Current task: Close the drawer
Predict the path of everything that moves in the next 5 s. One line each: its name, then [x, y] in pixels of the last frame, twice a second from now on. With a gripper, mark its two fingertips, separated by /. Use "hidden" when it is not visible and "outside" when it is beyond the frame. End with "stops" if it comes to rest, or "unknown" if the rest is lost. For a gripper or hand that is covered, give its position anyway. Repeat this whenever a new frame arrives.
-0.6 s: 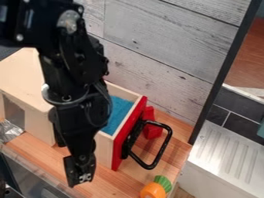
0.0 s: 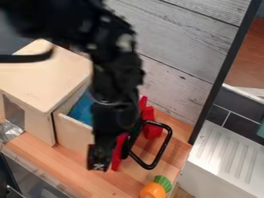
wooden drawer with red front and black handle: [106, 122] [106, 122] [106, 122] [106, 122] [106, 122] [106, 122] [106, 122] [95, 117] [72, 107] [57, 100] [54, 99]
black robot gripper: [98, 170]/[97, 167] [124, 168]/[123, 164] [150, 166]/[149, 162] [163, 166]/[163, 162] [168, 168]/[168, 164] [172, 170]/[172, 167] [170, 176]/[170, 173] [156, 174]/[157, 171] [130, 167]/[131, 163] [113, 160]/[114, 156] [113, 163]/[114, 159]

